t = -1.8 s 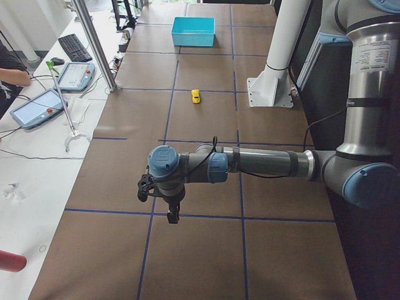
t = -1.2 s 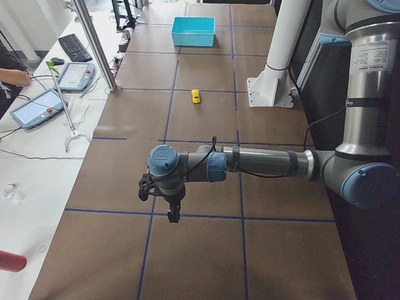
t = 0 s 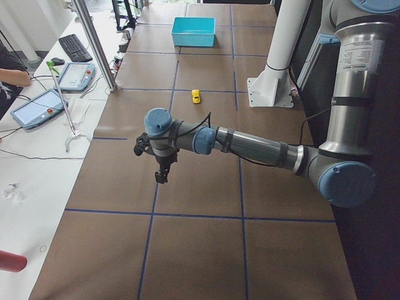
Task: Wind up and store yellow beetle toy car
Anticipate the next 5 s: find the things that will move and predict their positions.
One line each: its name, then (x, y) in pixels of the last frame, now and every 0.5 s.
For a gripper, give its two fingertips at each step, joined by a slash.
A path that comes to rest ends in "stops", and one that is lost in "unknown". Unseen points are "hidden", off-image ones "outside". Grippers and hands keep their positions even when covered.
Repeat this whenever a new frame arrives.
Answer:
robot's left gripper: (166, 185)/(175, 165) (167, 119)/(181, 110) (180, 86)/(195, 83) (180, 78)/(194, 80) (185, 81)/(200, 81) (189, 84)/(203, 82) (188, 89)/(202, 88) (189, 90)/(203, 90) stops

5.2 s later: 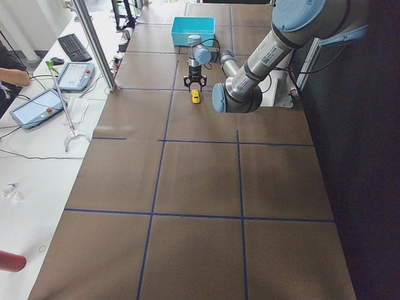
yellow beetle toy car: (196, 96) (196, 95) (197, 91) (198, 86) (199, 84) (198, 85) (198, 87) (196, 92) hidden hidden (196, 91)
robot's left gripper: (190, 92)/(201, 92) (192, 92)/(199, 91) (192, 83)/(199, 83) (193, 77)/(201, 78) (197, 77)/(204, 78) (196, 78)/(204, 80) (196, 81)/(203, 82) (194, 86)/(202, 87) (193, 94)/(200, 94) (188, 104)/(196, 105) (179, 115)/(194, 116)

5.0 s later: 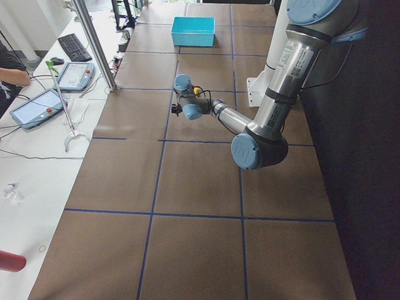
yellow beetle toy car: (196, 91) (200, 67) (202, 51) stops
robot's left gripper: (179, 115)/(194, 116) (166, 121)/(182, 120) (152, 134)/(170, 132) (139, 159)/(159, 151) (147, 197)/(164, 179) (173, 203)/(178, 180) (193, 211)/(196, 188) (197, 216)/(199, 193) (197, 216)/(199, 193) (201, 219)/(203, 195) (200, 220)/(204, 196)
robot's right gripper: outside outside outside (200, 1)/outside (198, 6)/(195, 0) (201, 19)/(193, 13) (206, 33)/(195, 30) (208, 38)/(195, 37) (207, 44)/(195, 43) (208, 45)/(196, 46) (209, 48)/(197, 48)

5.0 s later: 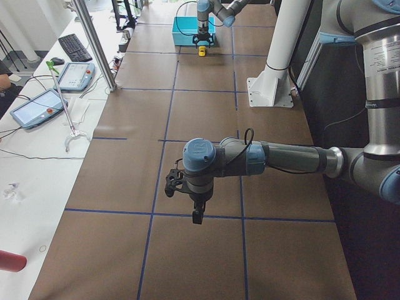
yellow beetle toy car: (202, 51) (202, 51) (203, 50) (204, 48) (202, 37) (199, 22) (198, 20) (198, 26) (198, 29) (198, 32) (198, 34)
robot's left gripper: (200, 220)/(204, 196) (200, 221)/(205, 198) (200, 223)/(205, 199) (201, 226)/(206, 202) (202, 228)/(205, 204) (201, 228)/(204, 204) (201, 228)/(204, 204) (199, 228)/(203, 204) (196, 232)/(201, 208) stops
robot's right gripper: (209, 48)/(197, 48) (209, 49)/(198, 50) (208, 50)/(199, 50) (206, 49)/(201, 49) (207, 36)/(201, 36) (201, 20)/(195, 20) (200, 18)/(194, 18) (200, 26)/(195, 25) (202, 32)/(197, 32) stops

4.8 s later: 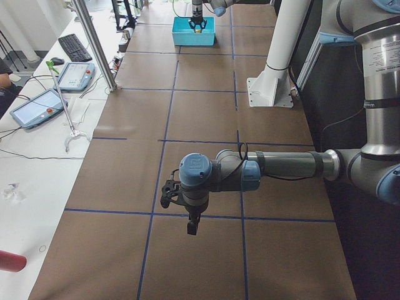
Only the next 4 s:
robot's right gripper: (201, 34)/(195, 34) (201, 34)/(195, 34) (202, 31)/(191, 31) (198, 16)/(187, 14) (198, 3)/outside outside (203, 2)/outside (203, 3)/outside outside

